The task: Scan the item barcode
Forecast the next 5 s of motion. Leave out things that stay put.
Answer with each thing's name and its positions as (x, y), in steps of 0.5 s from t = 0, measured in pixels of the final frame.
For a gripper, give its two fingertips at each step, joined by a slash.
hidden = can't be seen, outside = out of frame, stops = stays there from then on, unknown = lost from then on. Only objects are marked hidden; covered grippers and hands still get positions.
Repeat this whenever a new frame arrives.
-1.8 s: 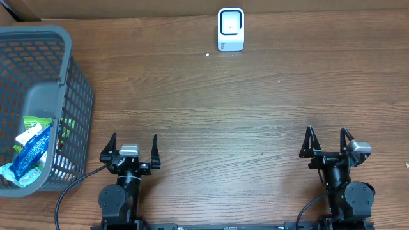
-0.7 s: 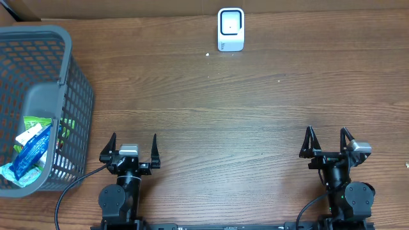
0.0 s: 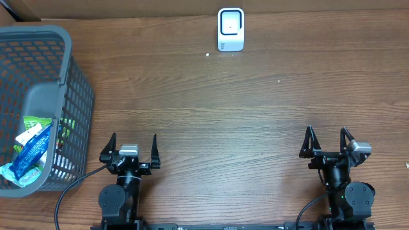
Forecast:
robot's left gripper: (117, 134)/(151, 135) (117, 134)/(151, 135) (117, 134)/(151, 135) (126, 132)/(161, 138) (121, 126)/(159, 137) (122, 97)/(161, 112) (127, 83)/(163, 94) (133, 70)/(167, 81) (9, 124)/(48, 94) outside/(17, 109) (9, 144)/(39, 116)
robot's right gripper: (310, 127)/(341, 129) (310, 127)/(342, 129) (313, 125)/(345, 128) (303, 128)/(336, 122) (299, 134)/(335, 121) (306, 135)/(348, 117) (296, 97)/(332, 79) (284, 86)/(313, 75) (281, 87)/(309, 78) stops

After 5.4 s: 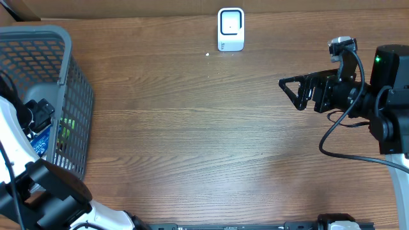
blue snack wrapper: (31, 152) (33, 150) (43, 142) (52, 135) (56, 131) (56, 131) (56, 131) (56, 130) (49, 122) (21, 91) (106, 61)
robot's left gripper: (24, 145)/(54, 122) (31, 143)/(61, 127) (49, 140)/(54, 138) (52, 131)/(52, 131) (20, 110)/(40, 98) (44, 123)/(66, 112) (60, 132)/(77, 123) (61, 131)/(76, 124) (69, 129)/(69, 129) (20, 87)/(20, 87) (89, 31)/(89, 31)

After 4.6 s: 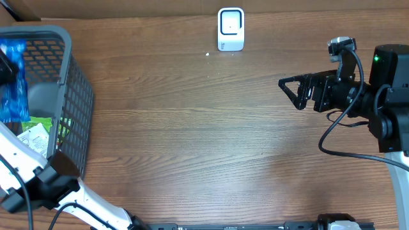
blue snack wrapper: (13, 80) (129, 56) (211, 93) (226, 107) stops
robot's left gripper: (15, 73)/(15, 72) (118, 33)/(118, 33) (222, 87)/(222, 87) (226, 95)/(244, 90) (168, 27)/(191, 19) outside/(19, 55) outside/(9, 110) (41, 161)/(54, 146) (53, 169)/(66, 151) (44, 172)/(65, 145) (58, 167)/(64, 159)

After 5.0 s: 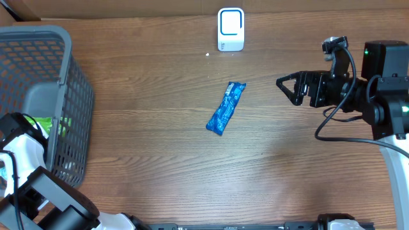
white tube with gold cap: (42, 148) (26, 131) (17, 91) (124, 69) (185, 98) (195, 110) stops
robot's left gripper: (58, 167)/(64, 159) (48, 150)/(49, 149) (10, 93)/(10, 93) (136, 80)/(136, 80) (187, 110)/(187, 110) (171, 107)/(198, 107) (36, 83)/(79, 63) (4, 139)/(32, 109) (30, 144)/(55, 120) (49, 145)/(59, 138) (60, 137)/(60, 137)

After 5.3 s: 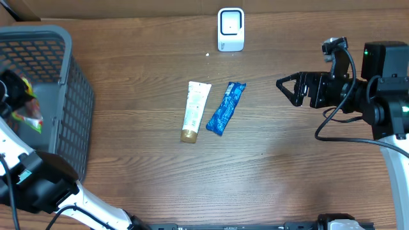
green snack bag: (26, 105) (63, 55) (150, 97) (157, 107) (160, 111) stops
grey plastic basket: (41, 111) (41, 111) (41, 111) (41, 111) (41, 111) (41, 111) (41, 111) (41, 113) (41, 120) stops
robot's left gripper: (30, 98)/(30, 98) (88, 44)/(88, 44) (156, 87)/(156, 87) (156, 117)/(178, 98) (124, 58)/(159, 42) outside/(4, 101) outside/(5, 123) outside/(14, 150) outside/(16, 158) (15, 191)/(38, 165) (18, 190)/(39, 167)

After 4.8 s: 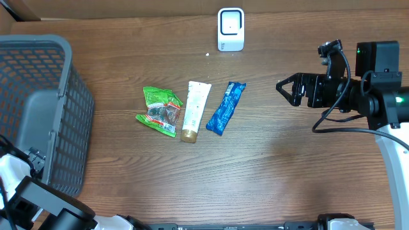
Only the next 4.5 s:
teal packet: hidden hidden (13, 102) (98, 107) (183, 113) (268, 118) stops
robot's left gripper: (17, 191)/(39, 166) (31, 180)/(31, 179) (18, 104)/(19, 103) (174, 39)/(175, 39) (270, 106)/(271, 106) (267, 108)/(291, 110) (223, 51)/(252, 50) (157, 25)/(198, 27) (136, 47)/(173, 44) (121, 82)/(153, 76)
robot's right gripper: (278, 87)/(304, 88) (278, 86)/(304, 86) (278, 84)/(304, 84) (313, 68)/(341, 76) (360, 68)/(386, 86) (358, 72)/(383, 91) (318, 77)/(342, 93) (273, 98)/(296, 110) (265, 107)/(288, 119) (267, 104)/(289, 117)

